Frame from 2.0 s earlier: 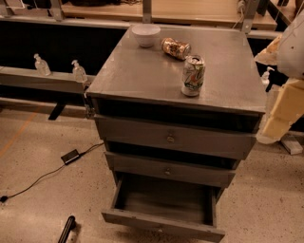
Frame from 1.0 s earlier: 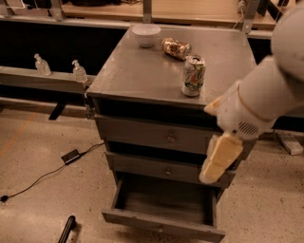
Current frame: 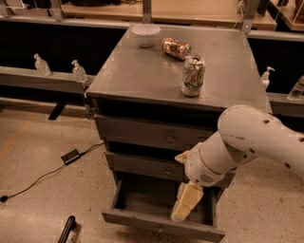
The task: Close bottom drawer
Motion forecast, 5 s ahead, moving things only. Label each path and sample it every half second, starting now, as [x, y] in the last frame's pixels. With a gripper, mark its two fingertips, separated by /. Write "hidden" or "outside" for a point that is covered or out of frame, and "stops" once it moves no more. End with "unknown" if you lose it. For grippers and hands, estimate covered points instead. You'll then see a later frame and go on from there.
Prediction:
robot gripper with yellow fingers: [175, 158]/[176, 218] [182, 192]/[184, 237] [189, 205]/[188, 241] [181, 212]/[183, 241] [173, 207]/[177, 241] [169, 210]/[175, 241] [169, 213]/[174, 241] [167, 219]/[173, 241] [167, 231]/[172, 241] [167, 239]/[169, 241] [167, 238]/[168, 241]

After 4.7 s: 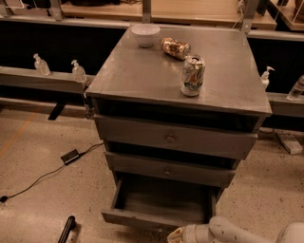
gray wooden drawer: [164, 207] [164, 207] [164, 207] [164, 206] [165, 202] [165, 198] [165, 194] [165, 193] [166, 189] [166, 186] [167, 185]
robot gripper with yellow fingers: [168, 238]/[169, 241] [167, 239]/[168, 241] [167, 237]/[168, 240] [167, 235]/[169, 238] [168, 230]/[169, 233] [167, 223]/[168, 226] [167, 216]/[168, 219] [166, 210]/[167, 213] [167, 204]/[168, 207] [168, 198]/[169, 200] [170, 194]/[170, 196]

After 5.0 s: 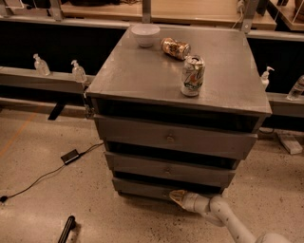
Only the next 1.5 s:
robot gripper with yellow fingers: [170, 194]/[170, 196] [170, 193]/[170, 196] [175, 204]/[176, 207] [190, 222]/[189, 225]

